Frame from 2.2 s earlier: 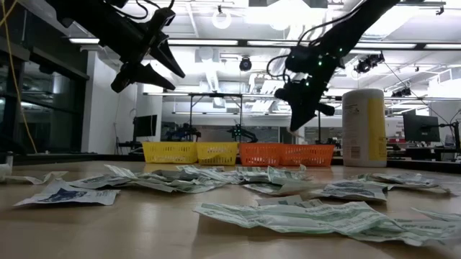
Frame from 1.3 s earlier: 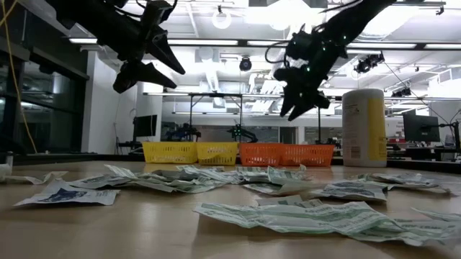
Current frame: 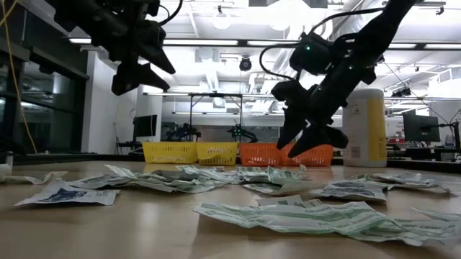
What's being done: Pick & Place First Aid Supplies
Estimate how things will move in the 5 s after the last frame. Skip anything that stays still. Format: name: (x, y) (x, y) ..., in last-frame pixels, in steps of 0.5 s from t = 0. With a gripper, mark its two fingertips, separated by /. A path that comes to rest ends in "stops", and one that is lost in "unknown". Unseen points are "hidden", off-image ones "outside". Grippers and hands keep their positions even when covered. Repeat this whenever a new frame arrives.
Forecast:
robot's left gripper: (168, 88)/(173, 73) (166, 89)/(171, 74) (166, 89)/(171, 74) (165, 88)/(169, 72) (176, 87)/(180, 72) (213, 111)/(219, 95) (245, 116)/(245, 115) (240, 157)/(240, 157) (244, 174)/(244, 174) (243, 178)/(243, 178) (242, 179)/(243, 179)
robot's right gripper: (278, 148)/(288, 156) (276, 162)/(287, 169) (273, 166)/(285, 174) (281, 173)/(294, 181) (283, 174)/(297, 183) (284, 174)/(297, 184) (284, 175)/(298, 184) (285, 175)/(298, 184) (280, 171)/(293, 181) (279, 171)/(289, 179) (284, 175)/(284, 175)

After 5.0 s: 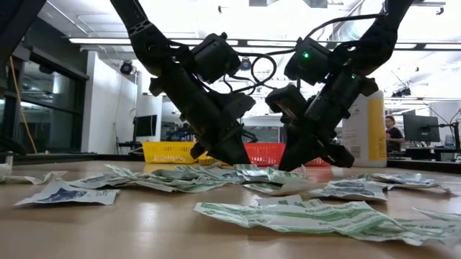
green and white bandage packet: (261, 170) (268, 168) (292, 122) (294, 134) (294, 145) hidden hidden hidden hidden hidden hidden
robot's left gripper: (242, 179)/(243, 179) (245, 151)/(246, 150) (245, 139)/(246, 138) (247, 137)/(248, 136) (247, 137)/(248, 136) (241, 142)/(243, 141) (217, 156)/(219, 155) (197, 164)/(213, 157) (200, 180)/(217, 174) (195, 188)/(199, 187) (201, 171)/(201, 171)
robot's right gripper: (284, 175)/(284, 175) (288, 162)/(289, 162) (305, 119)/(305, 119) (312, 125)/(312, 125) (304, 140)/(306, 141) (291, 130)/(297, 136) (282, 126)/(288, 132) (280, 125)/(286, 132) (282, 127)/(287, 133) (283, 129)/(289, 135) (281, 124)/(286, 132)

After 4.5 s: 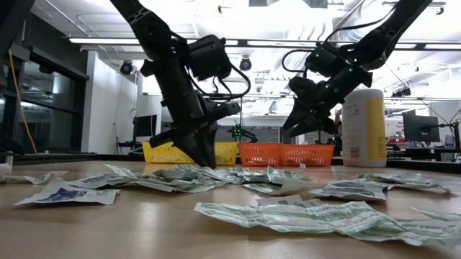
green and white bandage packet: (215, 172) (216, 163) (218, 157) (221, 155) (225, 153) (226, 151) (226, 150) (223, 149) (218, 148) (224, 143) (251, 134)
robot's left gripper: (195, 188)/(199, 187) (201, 171)/(201, 171) (217, 139)/(217, 139) (220, 137)/(220, 137) (222, 135)/(222, 135) (222, 135)/(222, 135) (225, 133)/(225, 133) (225, 133)/(225, 133) (225, 133)/(225, 133) (221, 125)/(227, 120) (209, 107)/(218, 101)
robot's right gripper: (283, 129)/(289, 135) (281, 124)/(286, 132) (278, 108)/(278, 120) (251, 127)/(251, 139) (238, 138)/(239, 156) (231, 140)/(233, 156) (226, 147)/(227, 163) (224, 148)/(225, 157) (222, 149)/(222, 149) (225, 152)/(225, 152) (256, 138)/(256, 138)

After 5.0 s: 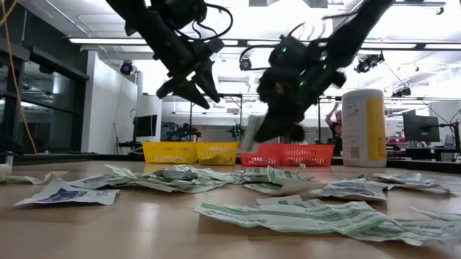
green and white bandage packet: (251, 134) (278, 131) (300, 131) (300, 139) hidden hidden hidden hidden hidden hidden hidden
robot's left gripper: (209, 107)/(218, 101) (207, 108)/(216, 103) (205, 109)/(214, 104) (200, 113)/(209, 109) (193, 118)/(202, 113) (190, 120)/(198, 115) (194, 118)/(201, 111) (211, 132)/(219, 122) (218, 143)/(227, 133) (220, 153)/(230, 144) (221, 172)/(230, 163)
robot's right gripper: (256, 138)/(256, 138) (298, 124)/(298, 124) (302, 128)/(302, 128) (296, 131)/(300, 131) (288, 122)/(299, 124) (287, 90)/(296, 93) (282, 93)/(290, 100) (286, 90)/(292, 97) (286, 115)/(286, 115) (266, 151)/(266, 151) (270, 170)/(270, 170)

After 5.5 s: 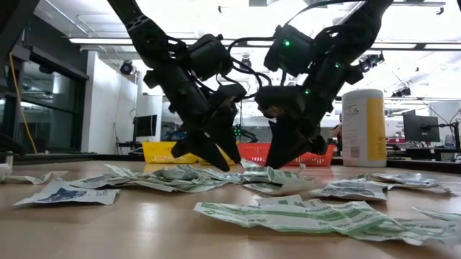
blue and white wipe packet: (253, 166) (251, 165) (237, 167) (231, 167) (230, 169) (228, 158) (225, 137) (220, 121) (210, 123) (207, 133) hidden
robot's left gripper: (228, 169)/(238, 160) (234, 165)/(244, 155) (235, 165)/(246, 156) (227, 173)/(239, 164) (222, 175)/(227, 171) (225, 174)/(226, 173) (225, 139)/(225, 139) (216, 114)/(216, 114) (206, 124)/(206, 124) (208, 130)/(211, 129) (202, 125)/(213, 121)
robot's right gripper: (267, 170)/(267, 170) (272, 173)/(272, 173) (263, 179)/(263, 179) (255, 187)/(255, 187) (256, 188)/(256, 188) (263, 162)/(263, 162) (292, 121)/(292, 121) (305, 126)/(305, 126) (306, 128)/(306, 128) (307, 129)/(307, 129) (323, 130)/(323, 130)

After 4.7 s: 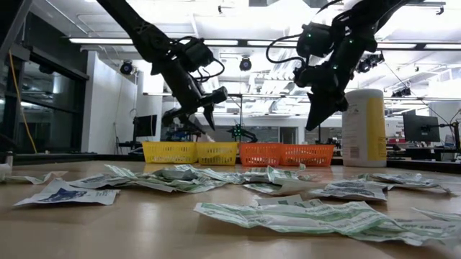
blue and white wipe packet: (403, 179) (403, 179) (403, 179) (403, 179) (403, 179) (403, 179) (401, 179) (394, 179) (375, 174) (336, 140) (285, 96)
robot's left gripper: (205, 131)/(214, 128) (204, 120)/(215, 116) (204, 110)/(214, 106) (198, 110)/(206, 108) (192, 106)/(200, 103) (163, 107)/(168, 98) (153, 111)/(158, 102) (153, 111)/(159, 102) (154, 107)/(159, 98) (156, 71)/(159, 60) (141, 68)/(141, 52)
robot's right gripper: (308, 130)/(308, 130) (334, 124)/(334, 124) (371, 116)/(372, 116) (395, 105)/(406, 110) (412, 150)/(430, 160) (428, 173)/(449, 185) (409, 178)/(429, 190) (412, 188)/(423, 194) (415, 189)/(416, 189) (357, 132)/(357, 132) (288, 65)/(288, 65)

